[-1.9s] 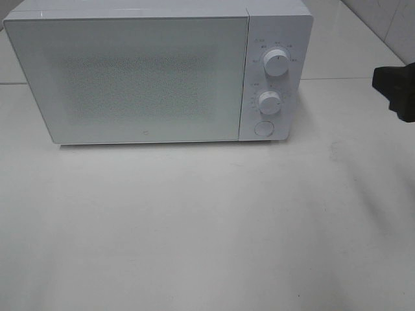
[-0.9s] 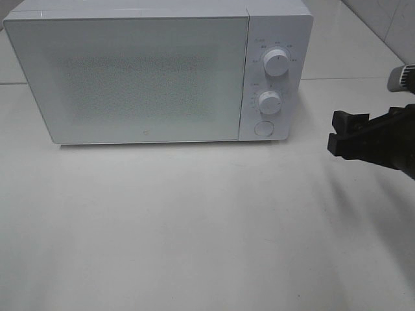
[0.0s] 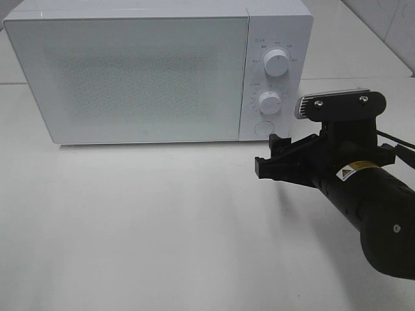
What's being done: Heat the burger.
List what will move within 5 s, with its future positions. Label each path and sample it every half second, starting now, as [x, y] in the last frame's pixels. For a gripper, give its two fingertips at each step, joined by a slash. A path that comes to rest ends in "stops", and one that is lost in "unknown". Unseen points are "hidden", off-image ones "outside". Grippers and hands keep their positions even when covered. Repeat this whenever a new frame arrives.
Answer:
white microwave door: [133, 80] [133, 80] [133, 80] [133, 80] [133, 80] [133, 80] [133, 80] [133, 80] [133, 80] [126, 103] [92, 131]
right gripper: [271, 139]/[278, 137] [298, 135]/[302, 138] [297, 138]/[298, 144] [281, 137]/[282, 143] [276, 134]/[276, 139] [270, 130]/[270, 136] [265, 128]/[265, 133] [263, 126]/[263, 131] stops

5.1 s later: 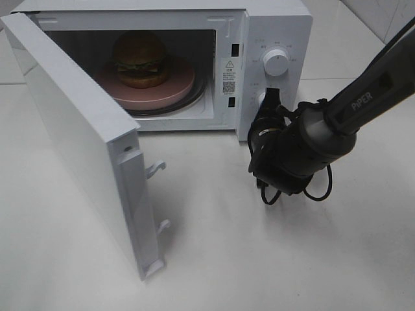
white microwave door: [84, 136] [54, 151] [48, 154] stops
right gripper: [262, 126]/[261, 131] [263, 124]/[263, 129] [259, 124]/[261, 129] [242, 127]/[247, 133] [231, 144]/[241, 145] [254, 149]/[267, 152] [271, 161]/[284, 147] [273, 165]/[290, 144] [259, 162]/[275, 140] [226, 142]/[239, 124] [187, 128]/[197, 109]

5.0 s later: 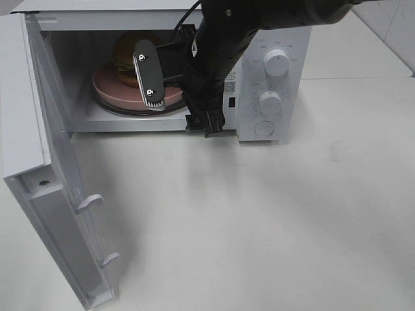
burger: [140, 59] [140, 59] [140, 59] [144, 58] [148, 57] [150, 56] [152, 52] [153, 58] [154, 63] [164, 75] [175, 88]
pink plate: [143, 83] [143, 83] [143, 83] [146, 83] [149, 82] [151, 82] [153, 80] [153, 86] [155, 93] [165, 108] [176, 124]
right gripper: [187, 128]/[197, 109] [172, 126]/[180, 105] [162, 124]/[169, 100] [160, 117]/[165, 99] [160, 110]/[163, 99] [160, 106]/[161, 99] [163, 104]/[164, 97] [168, 113]/[169, 105] [179, 121]/[181, 113] [195, 137]/[197, 129] [211, 154]/[213, 145]

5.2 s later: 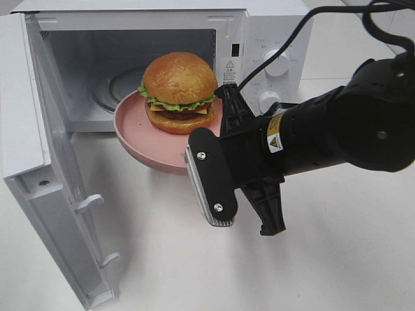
burger: [179, 93] [221, 111] [264, 130] [340, 131] [401, 128] hidden hidden hidden hidden hidden hidden
pink plate: [180, 130] [226, 153] [273, 176] [344, 174] [402, 156] [411, 141] hidden hidden hidden hidden [410, 213]
right gripper: [217, 160]/[220, 151] [264, 198]/[263, 186] [311, 235]/[306, 220] [346, 243]/[340, 227] outside outside outside outside outside outside [372, 205]/[348, 162]

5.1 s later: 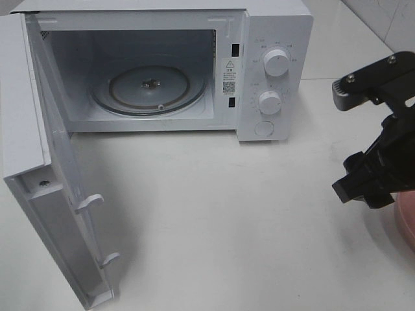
right gripper: [372, 205]/[348, 162] [367, 198]/[379, 159] outside outside outside outside outside outside outside outside outside

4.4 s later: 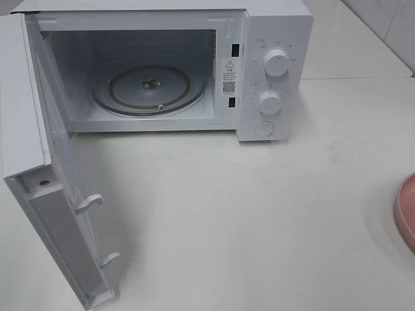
white microwave door: [48, 154] [48, 154] [48, 154] [48, 154] [48, 154] [48, 154] [82, 137] [124, 108] [133, 85] [133, 82] [133, 80]
left gripper: outside outside outside outside outside outside [45, 112]/[49, 118] [90, 91]/[96, 96] [139, 70]/[147, 73] [174, 58]/[181, 60] [183, 61]/[190, 63]

